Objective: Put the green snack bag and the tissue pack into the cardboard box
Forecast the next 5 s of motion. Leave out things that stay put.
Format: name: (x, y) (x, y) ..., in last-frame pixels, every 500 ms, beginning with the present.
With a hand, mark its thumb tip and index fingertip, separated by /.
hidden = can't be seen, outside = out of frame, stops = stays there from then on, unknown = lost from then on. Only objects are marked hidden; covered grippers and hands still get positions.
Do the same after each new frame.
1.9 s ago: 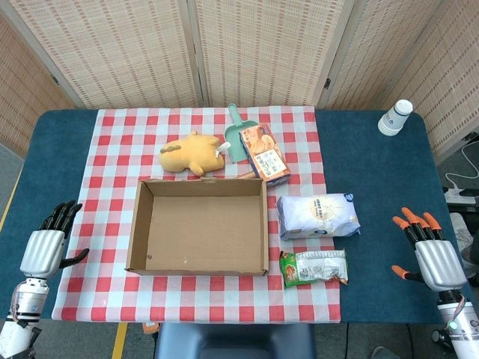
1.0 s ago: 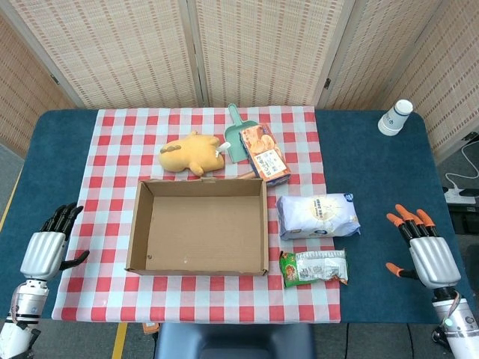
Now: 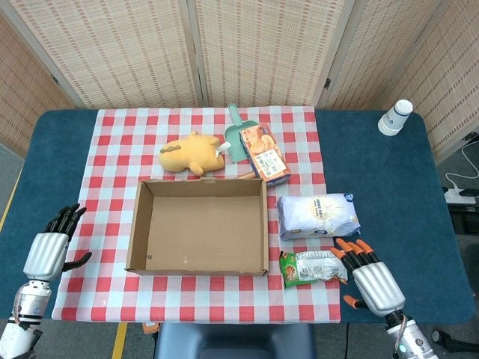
green snack bag: (313, 268) (313, 268) (313, 268) (313, 268) (313, 268) (312, 268) (313, 267) (314, 264) (314, 262) (307, 242) (256, 225)
right robot hand: (344, 298)/(332, 249) (339, 293)/(328, 253) (335, 288)/(325, 254) (333, 284)/(323, 250) (331, 285)/(322, 251) (329, 286)/(324, 255) (332, 283)/(328, 261) (334, 281)/(334, 265) (335, 279)/(336, 263) (334, 261)/(331, 242) (286, 239)/(280, 222)

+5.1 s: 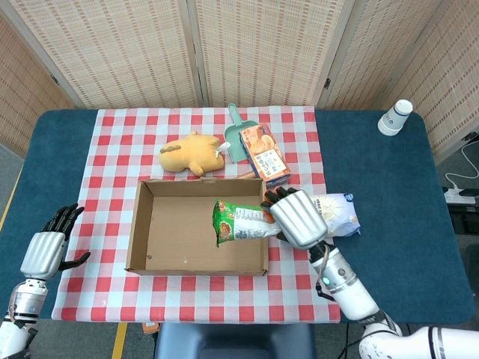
green snack bag: (244, 222) (211, 212) (219, 245) stops
pale blue tissue pack: (318, 216) (318, 216) (318, 216) (318, 216) (318, 216) (318, 216) (318, 216) (318, 216) (319, 218) (325, 201) (272, 175)
right robot hand: (274, 234)/(268, 218) (237, 221)/(229, 204) (223, 222)/(200, 181) (251, 206)/(228, 156) (334, 209)/(316, 157) (349, 235)/(335, 184) (327, 235)/(311, 188) (324, 234)/(307, 191) (324, 232)/(311, 199) (330, 220)/(320, 184) (285, 197)/(269, 156)

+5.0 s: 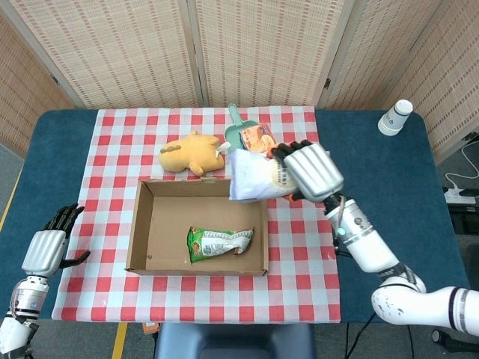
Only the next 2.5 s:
pale blue tissue pack: (272, 175) (208, 204) (190, 218) stops
left robot hand: (90, 252)/(83, 207) (85, 249)/(77, 204) (83, 248)/(75, 203) stops
right robot hand: (285, 197)/(269, 156) (222, 222)/(201, 185) (206, 230)/(182, 190) (265, 211)/(245, 158) (370, 220)/(367, 163) (418, 253)/(423, 197)

